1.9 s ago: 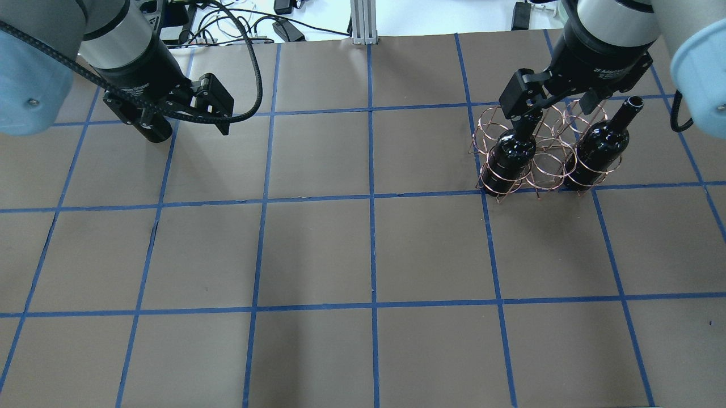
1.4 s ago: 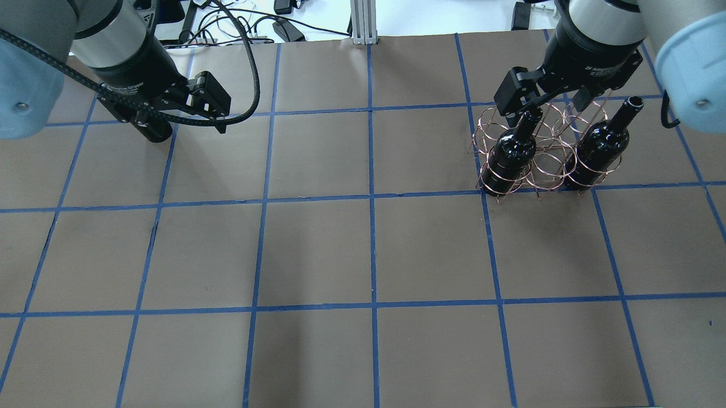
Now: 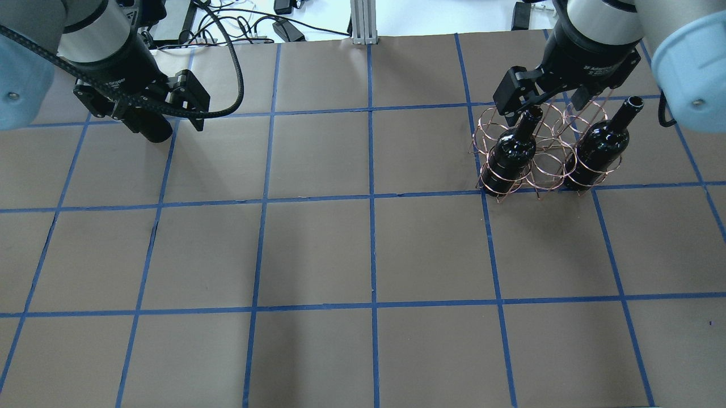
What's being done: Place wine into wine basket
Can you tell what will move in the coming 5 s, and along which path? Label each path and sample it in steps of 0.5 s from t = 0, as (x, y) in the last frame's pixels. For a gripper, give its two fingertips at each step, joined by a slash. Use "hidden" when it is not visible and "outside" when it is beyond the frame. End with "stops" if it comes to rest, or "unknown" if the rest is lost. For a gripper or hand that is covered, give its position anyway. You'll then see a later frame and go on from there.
robot's left gripper: (141, 129)/(199, 127) (110, 115)/(166, 114) (54, 75)/(108, 75) (47, 63)/(94, 64) (65, 66)/(108, 67) (76, 65)/(116, 65) (82, 68)/(118, 67) (86, 74)/(119, 73) (89, 77)/(119, 76) (99, 78)/(113, 78) (95, 71)/(110, 71)

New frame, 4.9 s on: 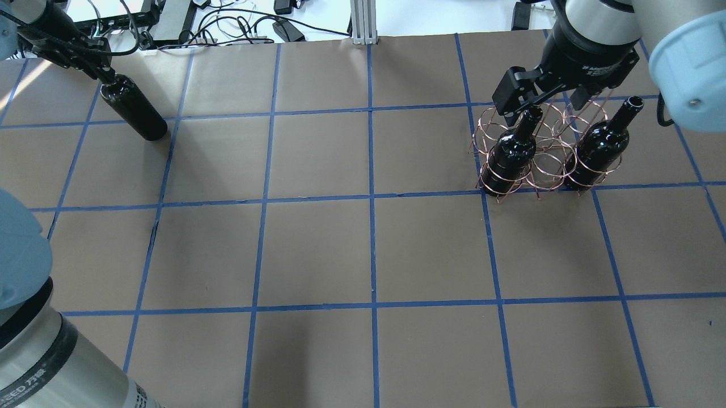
dark wine bottle: (129, 102) (155, 94) (232, 108) (297, 147) (342, 178) (347, 188) stops
robot's left gripper: (96, 75)/(110, 74) (119, 63)/(134, 62) (209, 80)/(225, 78) (287, 121)/(304, 118) (328, 156)/(344, 153) (329, 164)/(348, 161) (303, 137)/(352, 127) (217, 82)/(268, 69) (153, 73)/(205, 59) (149, 77)/(200, 63) (146, 78)/(197, 64)
robot's right gripper: (511, 120)/(573, 105) (511, 120)/(573, 106) (511, 121)/(573, 106) (510, 121)/(571, 107) (509, 121)/(571, 107) (509, 122)/(570, 107) (508, 122)/(570, 107) (495, 122)/(557, 109) (397, 142)/(458, 135) (322, 147)/(379, 149) (320, 150)/(371, 151)

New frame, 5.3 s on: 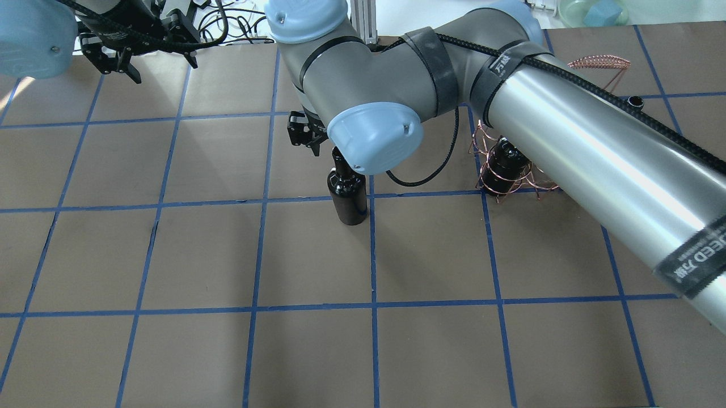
dark wine bottle: (347, 188) (347, 188) (347, 188) (353, 186) (382, 178) (454, 172) (563, 167) (585, 142) (583, 131) (577, 124) (573, 128)
robot's left gripper: (141, 79)/(192, 65) (125, 80)/(176, 66) (116, 80)/(168, 66) (109, 86)/(161, 72) (107, 91)/(159, 76) (107, 97)/(159, 83) (104, 100)/(158, 87) (106, 102)/(159, 89) (106, 104)/(160, 91) (94, 105)/(151, 93) (95, 105)/(152, 94)
robot's right gripper: (323, 151)/(373, 152) (327, 158)/(374, 160) (334, 161)/(368, 163) (337, 163)/(357, 164) (350, 149)/(369, 150) (450, 136)/(471, 136) (579, 126)/(602, 123) (610, 97)/(633, 94) (600, 89)/(622, 86) (596, 83)/(618, 81) (593, 87)/(614, 84)

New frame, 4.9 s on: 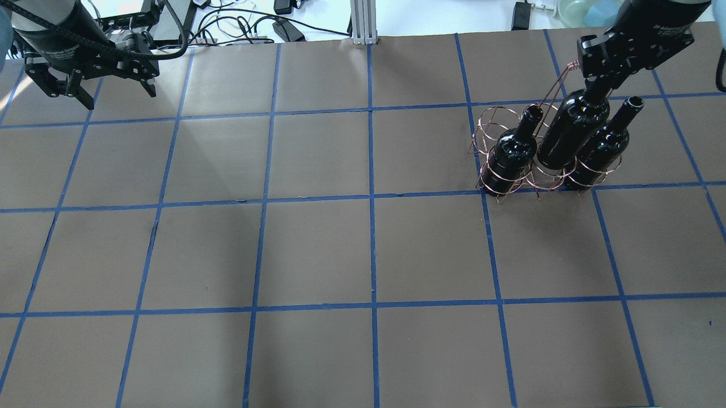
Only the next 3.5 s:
dark wine bottle: (574, 126) (570, 132) (564, 140) (558, 148) (554, 153) stops
robot's left gripper: (95, 105)/(152, 94) (95, 105)/(152, 94) (101, 104)/(158, 93) (128, 103)/(184, 94) (145, 108)/(201, 103) (148, 112)/(204, 109) stops
robot's right gripper: (593, 86)/(615, 83) (590, 91)/(611, 88) (582, 103)/(601, 100) (572, 114)/(591, 111) (564, 123)/(581, 120) (561, 122)/(583, 117) (558, 102)/(615, 91) (516, 105)/(582, 97)

